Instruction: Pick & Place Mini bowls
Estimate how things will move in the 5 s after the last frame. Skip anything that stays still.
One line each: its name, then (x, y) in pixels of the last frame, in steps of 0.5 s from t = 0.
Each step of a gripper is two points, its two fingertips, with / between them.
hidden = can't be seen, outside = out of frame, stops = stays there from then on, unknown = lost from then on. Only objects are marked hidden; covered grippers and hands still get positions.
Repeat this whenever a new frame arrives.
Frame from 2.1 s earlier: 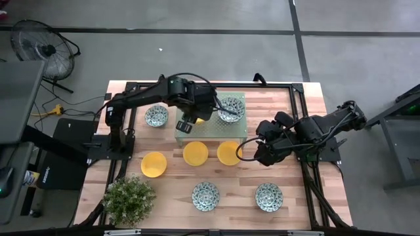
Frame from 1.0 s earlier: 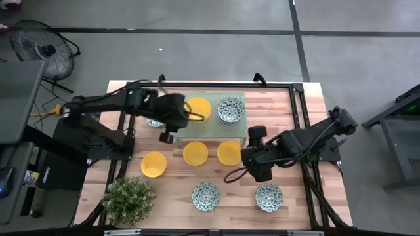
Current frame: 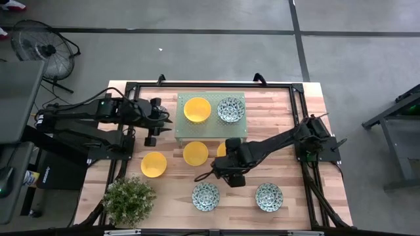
yellow bowl: (229, 153) (229, 153) (229, 153) (230, 153) (232, 155) (230, 161) (222, 166) (216, 162) (210, 155) (207, 151) (204, 148)
robot's left gripper: (172, 123)/(171, 129) (172, 126)/(171, 132) (172, 126)/(171, 132) (172, 126)/(171, 132) (172, 126)/(171, 132) (172, 126)/(171, 133) (172, 134)/(169, 140) (184, 142)/(180, 147) (194, 147)/(191, 151) (197, 144)/(194, 148) (198, 147)/(194, 150)
robot's right gripper: (231, 169)/(230, 159) (234, 171)/(234, 161) (232, 171)/(230, 163) (233, 169)/(233, 165) (235, 169)/(235, 169) (233, 176)/(233, 175) (232, 182)/(232, 182) (223, 174)/(223, 174) (221, 168)/(221, 168) (222, 163)/(222, 163) (217, 159)/(217, 159)

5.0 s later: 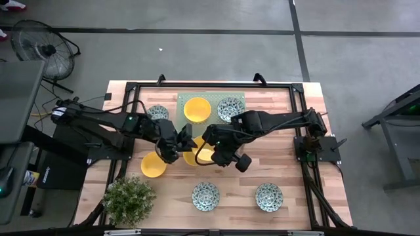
yellow bowl: (204, 148) (202, 149) (200, 146) (195, 135) (190, 124) (186, 114) (186, 104) (186, 96) (193, 97) (197, 103) (198, 106)
robot's left gripper: (198, 147)/(194, 150) (195, 149)/(194, 149) (195, 148)/(195, 148) (195, 142)/(195, 142) (188, 131)/(188, 131) (177, 124)/(177, 124) (180, 115)/(180, 116) (179, 106)/(179, 106) (183, 107)/(183, 107) (188, 110)/(188, 110) (191, 116)/(191, 116)
robot's right gripper: (217, 159)/(217, 159) (217, 158)/(217, 158) (214, 158)/(209, 151) (219, 145)/(214, 132) (224, 129)/(224, 115) (230, 119)/(234, 107) (243, 108)/(250, 98) (255, 107)/(260, 97) (256, 122)/(259, 112) (261, 124)/(266, 115) (266, 124)/(271, 116)

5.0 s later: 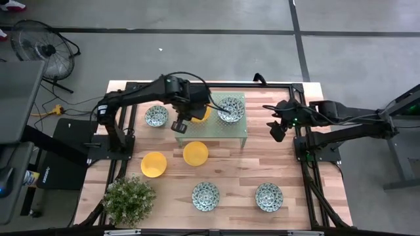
robot's left gripper: (191, 116)/(191, 116) (192, 117)/(192, 117) (196, 116)/(195, 118) (200, 107)/(199, 113) (206, 103)/(206, 109) (211, 94)/(214, 100) (206, 98)/(209, 104) (204, 99)/(207, 105) (205, 104)/(208, 109) (205, 108)/(208, 113) (206, 103)/(209, 108)
robot's right gripper: (266, 124)/(271, 116) (266, 125)/(271, 117) (266, 128)/(270, 119) (266, 129)/(270, 120) (267, 125)/(271, 116) (274, 122)/(278, 114) (280, 122)/(284, 113) stops

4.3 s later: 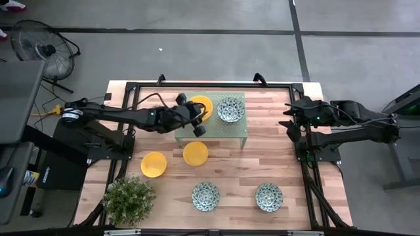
robot's left gripper: (205, 106)/(207, 111) (206, 105)/(209, 110) (203, 103)/(206, 109) (199, 119)/(201, 126) (191, 133)/(191, 140) (178, 141)/(178, 148) (172, 153)/(171, 160) (170, 158)/(169, 164) stops
robot's right gripper: (278, 122)/(282, 114) (278, 123)/(282, 115) (278, 125)/(282, 116) (279, 128)/(282, 120) (276, 145)/(278, 137) (270, 164)/(274, 156) (269, 183)/(273, 176) (274, 184)/(281, 178) (275, 193)/(284, 189) (277, 200)/(287, 197) (276, 200)/(285, 198)

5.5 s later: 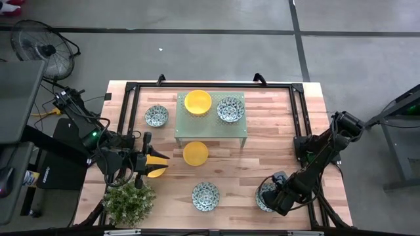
blue-and-white patterned bowl: (269, 197) (266, 197) (264, 198) (264, 197) (265, 190) (266, 161) (260, 133) (246, 117) (231, 106) stops
robot's right gripper: (278, 200)/(283, 198) (275, 196)/(278, 195) (274, 195)/(274, 195) (274, 194)/(274, 194) (277, 189)/(277, 189) (277, 153)/(277, 153) (274, 128)/(274, 128) (247, 112)/(247, 112) (242, 104)/(242, 104) stops

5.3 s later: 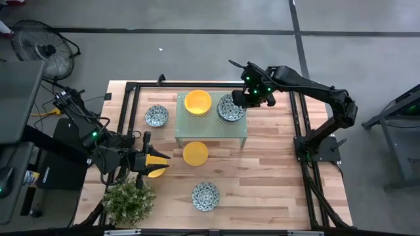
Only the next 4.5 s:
robot's right gripper: (242, 107)/(242, 107) (241, 107)/(243, 107) (242, 104)/(247, 104) (253, 105)/(253, 105) (241, 102)/(241, 102) (238, 106)/(238, 106) stops

